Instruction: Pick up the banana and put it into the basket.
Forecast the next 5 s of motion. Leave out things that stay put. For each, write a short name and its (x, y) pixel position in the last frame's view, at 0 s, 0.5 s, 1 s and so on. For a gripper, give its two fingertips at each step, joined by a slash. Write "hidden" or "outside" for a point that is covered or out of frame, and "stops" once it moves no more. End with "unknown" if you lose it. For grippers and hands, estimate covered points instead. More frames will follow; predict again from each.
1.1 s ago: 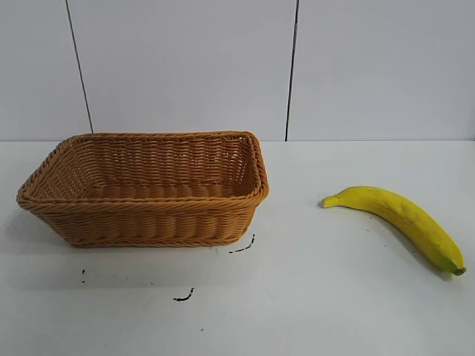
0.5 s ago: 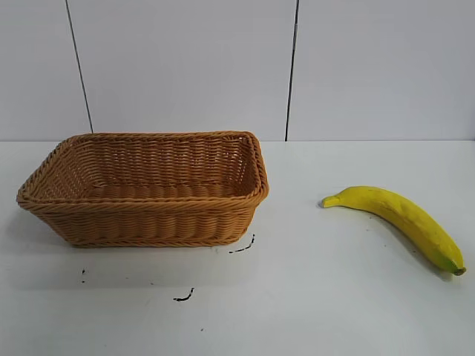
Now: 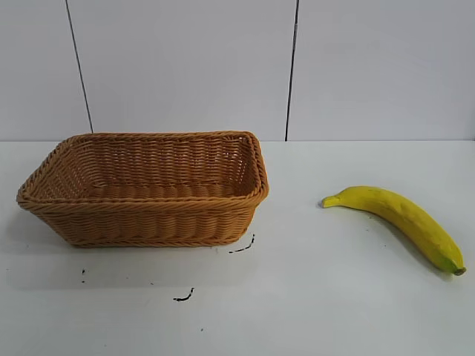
yellow banana: (404, 219) (404, 219) (404, 219) (404, 219) (404, 219) (404, 219) (404, 219) (412, 191) (412, 121) (338, 85) (213, 89)
black robot gripper: outside outside (445, 153)/(474, 141) (406, 181)/(459, 168) (392, 200)/(445, 187) (383, 218)/(433, 205) (383, 229)/(423, 217) (403, 202)/(430, 189) (403, 132)/(430, 118) (331, 97)/(356, 82) (211, 102)/(230, 86)

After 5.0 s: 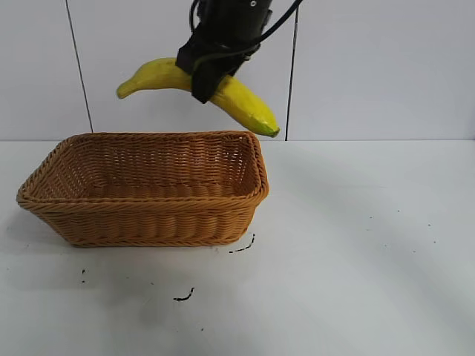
yellow banana: (203, 90) (138, 119) (145, 160) (149, 176) (156, 185) stops
black robot gripper: (202, 102)/(220, 87) (131, 135)/(150, 120) (136, 170)/(158, 154) (134, 162)/(167, 139) (174, 117)/(223, 100) (285, 87)/(340, 91) (365, 106)/(423, 110) (408, 139)/(474, 139) outside outside outside

